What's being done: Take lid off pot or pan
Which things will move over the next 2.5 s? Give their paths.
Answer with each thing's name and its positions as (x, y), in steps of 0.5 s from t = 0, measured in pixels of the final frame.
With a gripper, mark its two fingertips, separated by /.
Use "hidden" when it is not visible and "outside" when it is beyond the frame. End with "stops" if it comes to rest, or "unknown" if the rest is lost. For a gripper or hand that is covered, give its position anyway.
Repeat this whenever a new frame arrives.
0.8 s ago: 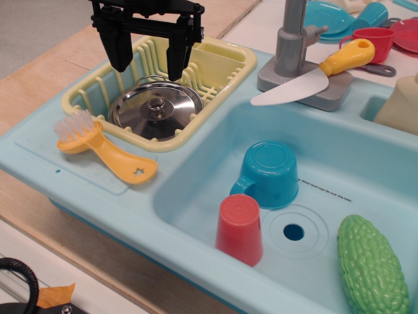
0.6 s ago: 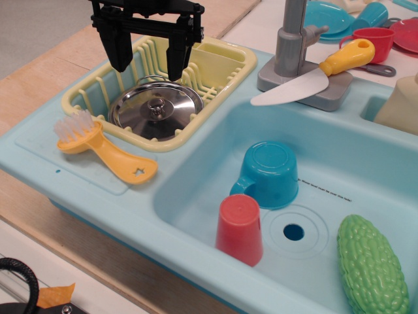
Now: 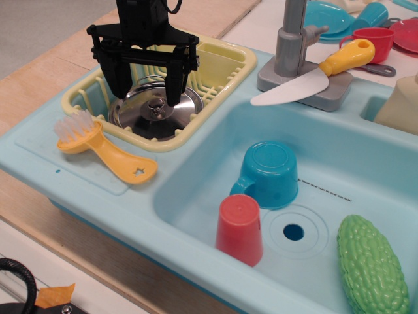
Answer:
steel pot lid: (156, 112) (156, 112) (155, 113) (152, 109) (163, 60) (188, 29)
black robot gripper: (122, 97)/(172, 105) (126, 110)/(171, 116) (138, 111)/(163, 114) (142, 106)/(159, 108) (152, 54)/(170, 57) (179, 24)/(196, 26)

